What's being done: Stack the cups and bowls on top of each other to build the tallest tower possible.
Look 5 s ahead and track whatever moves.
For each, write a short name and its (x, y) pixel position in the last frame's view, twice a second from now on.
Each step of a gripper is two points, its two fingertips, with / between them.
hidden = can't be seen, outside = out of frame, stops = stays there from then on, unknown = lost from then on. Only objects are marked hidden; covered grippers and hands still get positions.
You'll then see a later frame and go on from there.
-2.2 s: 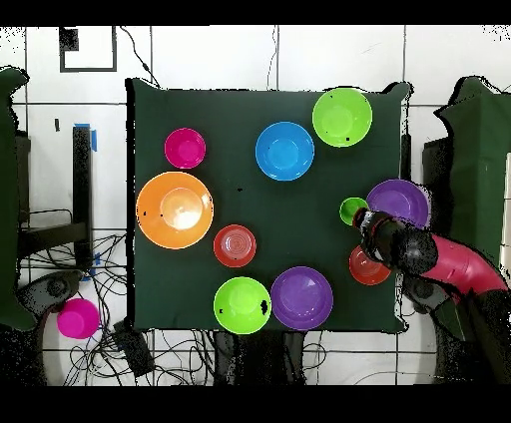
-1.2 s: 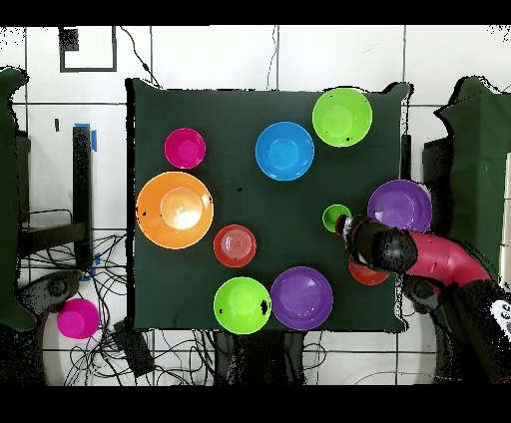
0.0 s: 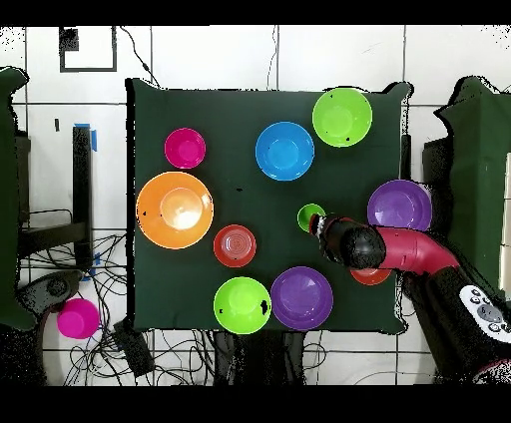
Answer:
small green cup: (311, 218) (307, 216) (298, 209) (290, 195) (295, 182) (303, 171) (300, 166) (292, 168) (291, 190) (292, 217) (292, 224)
blue bowl: (285, 151) (285, 151) (285, 151) (285, 148) (285, 141) (285, 132) (283, 127) stops
gripper: (324, 219)/(324, 219) (319, 216)/(319, 216) (309, 205)/(309, 205) (301, 193)/(301, 193) (310, 178)/(310, 178) (318, 168)/(318, 168) (312, 165)/(312, 165) (306, 171)/(306, 171) (307, 198)/(307, 198) (308, 222)/(308, 222) (307, 227)/(307, 227)

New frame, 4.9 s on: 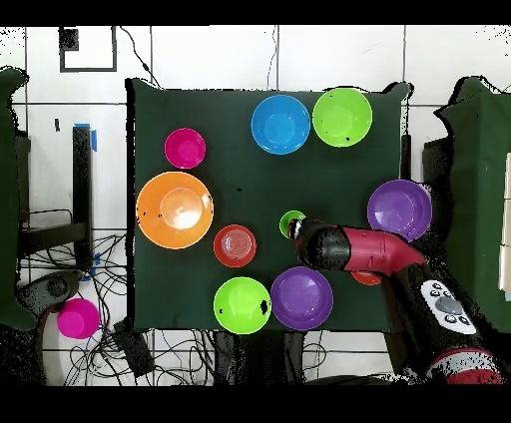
small green cup: (293, 224) (286, 223) (275, 219) (280, 212) (284, 210) (283, 208) (277, 208) (277, 208) (277, 209) (279, 210) (286, 211)
gripper: (308, 225)/(308, 225) (301, 224)/(301, 224) (288, 219)/(288, 219) (294, 214)/(294, 214) (302, 209)/(302, 209) (297, 210)/(297, 210) (291, 211)/(291, 211) (283, 212)/(297, 215) (282, 216)/(296, 219) (287, 214)/(301, 218) (302, 209)/(316, 213)

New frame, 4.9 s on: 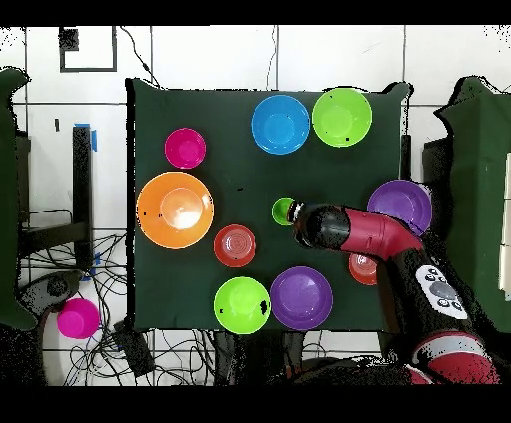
small red bowl: (235, 246) (235, 246) (235, 246) (235, 246) (235, 246) (235, 246) (235, 246) (235, 246) (235, 246) (235, 246) (245, 245)
gripper: (302, 209)/(316, 213) (304, 205)/(318, 209) (301, 203)/(316, 208) (303, 207)/(318, 212) (299, 211)/(315, 218) (264, 226)/(281, 232) (241, 234)/(257, 239) (246, 245)/(261, 249) (253, 253)/(267, 258) (249, 257)/(262, 262) (241, 256)/(254, 262)

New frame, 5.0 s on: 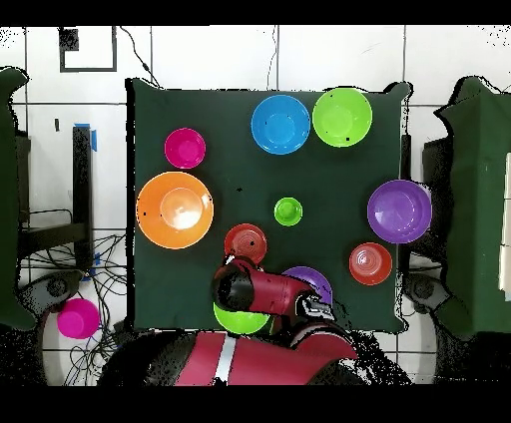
small red bowl: (245, 245) (245, 243) (236, 246) (240, 243) (263, 235) (271, 225) (260, 219) (255, 223) (256, 233) (267, 237) (273, 240)
gripper: (242, 258)/(255, 263) (241, 255)/(255, 260) (250, 253)/(252, 254) (256, 249)/(257, 249) (282, 242)/(282, 242) (292, 235)/(292, 235) (282, 227)/(282, 227) (276, 231)/(276, 231) (276, 241)/(276, 241) (289, 243)/(289, 243) (294, 244)/(294, 244)

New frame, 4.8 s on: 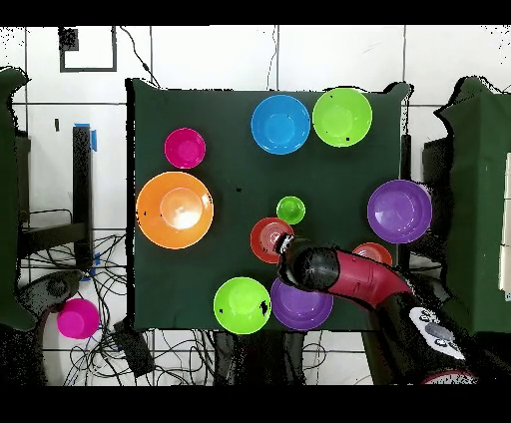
small red bowl: (272, 240) (274, 239) (279, 233) (284, 227) (291, 227) (290, 223) (289, 220) (286, 219) (283, 220) (283, 217) (290, 214)
gripper: (293, 244)/(293, 244) (295, 244)/(295, 244) (297, 241)/(297, 241) (306, 235)/(306, 235) (314, 234)/(314, 234) (314, 231)/(314, 231) (311, 228)/(311, 228) (307, 226)/(307, 226) (303, 225)/(303, 225) (303, 223)/(303, 223) (307, 219)/(307, 219)

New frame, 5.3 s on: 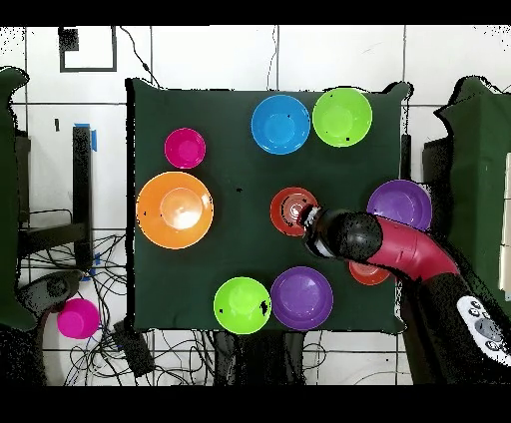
small red bowl: (294, 211) (301, 207) (297, 204) (292, 201) (290, 204) (285, 210) (285, 212) (290, 209) (302, 204) (308, 201) (307, 204)
gripper: (316, 219)/(316, 219) (322, 215)/(322, 215) (318, 211)/(318, 211) (314, 209)/(314, 209) (311, 212)/(311, 212) (303, 218)/(303, 218) (300, 224)/(300, 224) (310, 217)/(310, 217) (326, 209)/(326, 209) stops

